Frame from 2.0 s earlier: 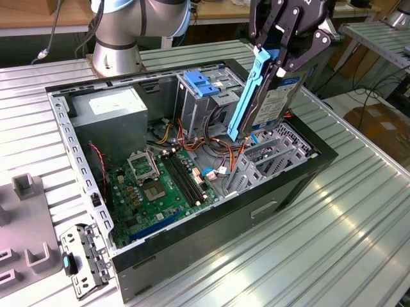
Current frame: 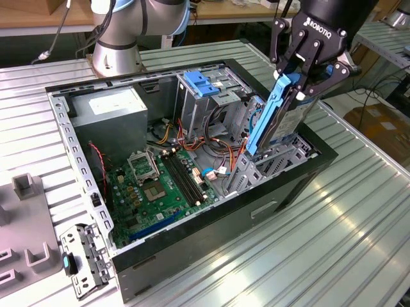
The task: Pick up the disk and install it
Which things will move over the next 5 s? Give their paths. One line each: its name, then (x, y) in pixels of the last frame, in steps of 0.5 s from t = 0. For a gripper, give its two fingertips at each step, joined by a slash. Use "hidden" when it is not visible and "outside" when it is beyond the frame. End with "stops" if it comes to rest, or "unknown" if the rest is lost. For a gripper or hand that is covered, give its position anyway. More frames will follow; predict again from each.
hard disk in blue caddy: (283, 116) (282, 118) (282, 120) (281, 122) (280, 123) (279, 124) (279, 125) (274, 135) (261, 161) (259, 166) (259, 166)
gripper: (278, 96)/(289, 107) (277, 98)/(289, 109) (277, 99)/(288, 110) (275, 102)/(287, 113) (274, 103)/(286, 115) (273, 106)/(284, 117) (273, 106)/(284, 117) (273, 106)/(284, 117) (271, 106)/(285, 120) (268, 111)/(282, 125) (270, 120)/(276, 126)

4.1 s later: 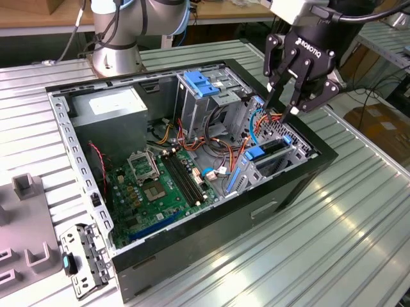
gripper: (271, 106)/(285, 120) (268, 112)/(281, 126) (271, 122)/(274, 125) (271, 127)/(271, 128) (269, 133)/(269, 134) (269, 134)/(269, 134) (269, 134)/(269, 134) (269, 134)/(269, 134) (273, 132)/(273, 132) (281, 128)/(281, 128) (282, 125)/(283, 125)

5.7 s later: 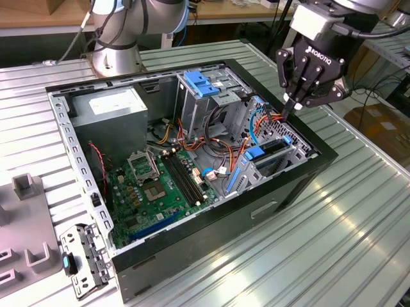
gripper: (287, 115)/(287, 115) (288, 111)/(288, 111) (290, 110)/(290, 111) (295, 108)/(296, 108) (306, 103)/(306, 104) stops

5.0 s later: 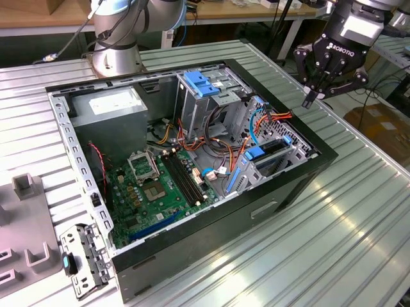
gripper: (306, 104)/(307, 104) (306, 104)/(307, 104) (306, 104)/(307, 104) (305, 106)/(305, 106) (302, 108)/(302, 108) (298, 104)/(298, 104) (295, 102)/(295, 102) stops

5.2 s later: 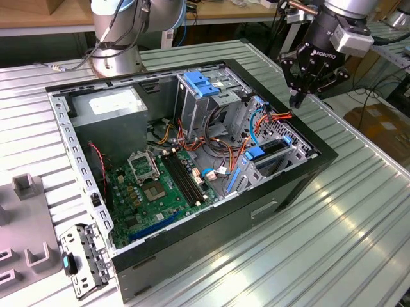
gripper: (292, 103)/(296, 104) (290, 105)/(297, 106) (289, 107)/(297, 108) (287, 109)/(297, 111) (288, 112)/(298, 113) (288, 112)/(298, 114) (292, 110)/(296, 111) (292, 110)/(296, 111) (291, 111)/(294, 111) stops

